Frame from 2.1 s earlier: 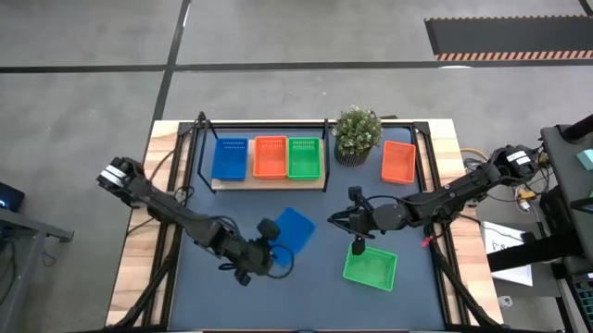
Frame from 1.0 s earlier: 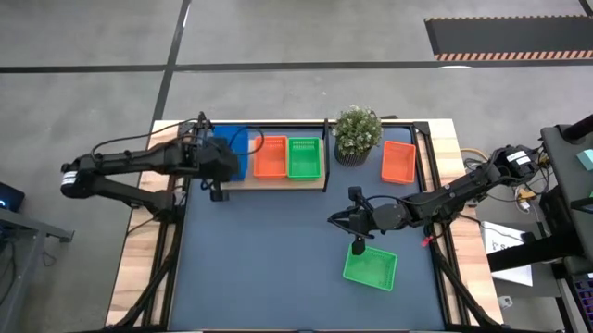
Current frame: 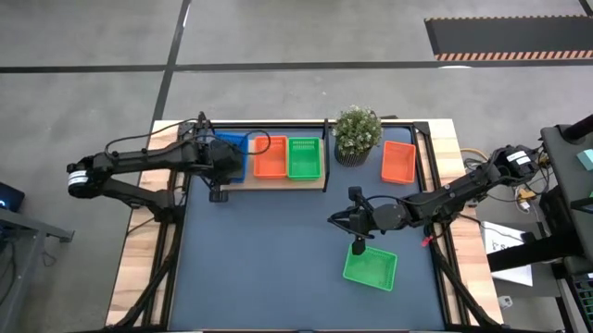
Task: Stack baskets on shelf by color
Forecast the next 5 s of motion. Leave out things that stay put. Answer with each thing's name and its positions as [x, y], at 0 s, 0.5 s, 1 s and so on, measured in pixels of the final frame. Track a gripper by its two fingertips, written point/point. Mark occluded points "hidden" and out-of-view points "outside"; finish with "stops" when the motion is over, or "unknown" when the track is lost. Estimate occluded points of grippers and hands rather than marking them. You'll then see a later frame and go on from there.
robot's left gripper: [232, 176]/[232, 176] [230, 177]/[230, 178] [233, 172]/[233, 177] [241, 188]/[241, 189] [234, 185]/[234, 185] [233, 181]/[233, 181] [247, 185]/[247, 186] [278, 220]/[278, 220] [281, 217]/[281, 217] stops
robot's right gripper: [328, 220]/[328, 220] [327, 220]/[327, 220] [327, 220]/[327, 220] [328, 221]/[328, 221] [328, 221]/[328, 221] [328, 221]/[328, 221] [329, 229]/[329, 229] [355, 251]/[355, 251] [388, 280]/[385, 278] [401, 287]/[393, 280] [380, 285]/[378, 284]

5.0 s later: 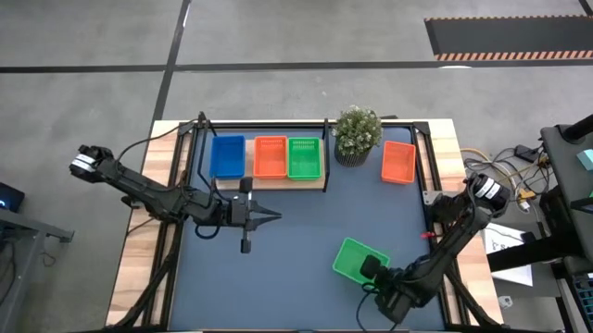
green plastic basket: [360, 262] [329, 244] [302, 179] [301, 146] [306, 145] [305, 148] [306, 148] [303, 150] stops
robot's left gripper: [281, 215]/[281, 215] [271, 201]/[271, 202] [250, 190]/[250, 190] stops
robot's right gripper: [380, 285]/[378, 284] [340, 269]/[340, 269] [302, 200]/[302, 200] [296, 164]/[296, 164] [299, 163]/[299, 163] [299, 167]/[299, 167] [299, 168]/[299, 167] [299, 171]/[299, 164] [298, 161]/[299, 158] [295, 122]/[295, 122] [296, 126]/[296, 126]

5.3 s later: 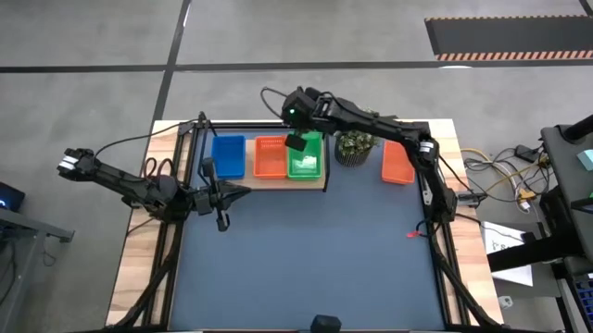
orange plastic basket: [398, 162] [398, 162] [398, 162] [398, 162] [398, 162] [398, 162] [398, 162] [398, 162] [399, 162] [399, 163] [404, 176]
robot's left gripper: [250, 189]/[250, 189] [250, 189]/[250, 189] [250, 189]/[250, 189] [250, 189]/[250, 190] [253, 199]/[253, 200] [257, 216]/[257, 216] [264, 212]/[264, 213] [262, 208]/[262, 209] stops
robot's right gripper: [295, 118]/[295, 118] [293, 126]/[293, 126] [292, 129]/[292, 129] [291, 132]/[291, 132] [291, 147]/[291, 147] [321, 204]/[321, 204] [344, 217]/[344, 217] [385, 194]/[385, 194] [381, 178]/[384, 176] [380, 180]/[387, 175] [383, 180]/[383, 180]

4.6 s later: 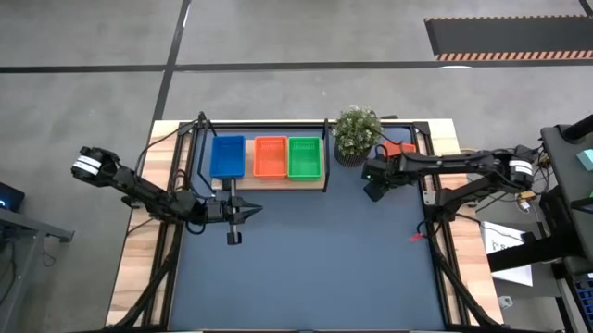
orange plastic basket: [399, 163] [404, 185] [387, 238] [328, 221] [296, 181] [281, 152] [279, 148] [275, 150] [273, 154] stops
robot's left gripper: [261, 207]/[261, 207] [261, 208]/[261, 208] [254, 202]/[255, 202] [245, 197]/[245, 197] [238, 198]/[238, 198] [230, 202]/[230, 203] [230, 202]/[230, 203] [230, 203]/[230, 203] [230, 203]/[230, 203] [231, 203]/[231, 203] [262, 189]/[262, 189]
robot's right gripper: [380, 181]/[387, 175] [381, 187]/[381, 187] [371, 245]/[371, 245] [322, 251]/[322, 251] [269, 199]/[269, 199] [266, 170]/[266, 170] [264, 165]/[264, 165] [262, 164]/[262, 163] [267, 172]/[268, 167] [286, 201]/[286, 200] [308, 223]/[308, 223]

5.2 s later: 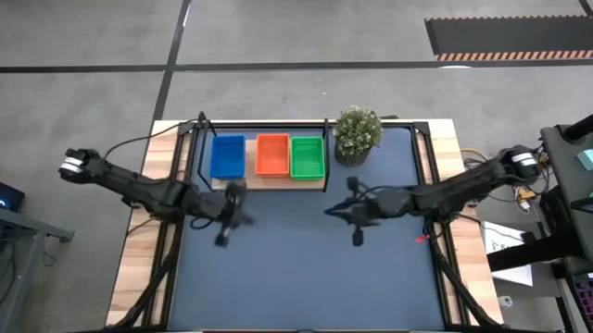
robot's left gripper: [256, 218]/[256, 218] [238, 205]/[238, 205] [236, 206]/[236, 206] [241, 211]/[241, 211] [242, 213]/[242, 213] [242, 214]/[242, 214] [242, 215]/[242, 215] stops
robot's right gripper: [323, 212]/[323, 212] [355, 189]/[355, 189] [368, 189]/[368, 189] [374, 169]/[374, 169] [374, 173]/[374, 173] [374, 181]/[374, 181] [372, 183]/[372, 183] [368, 194]/[368, 194] stops

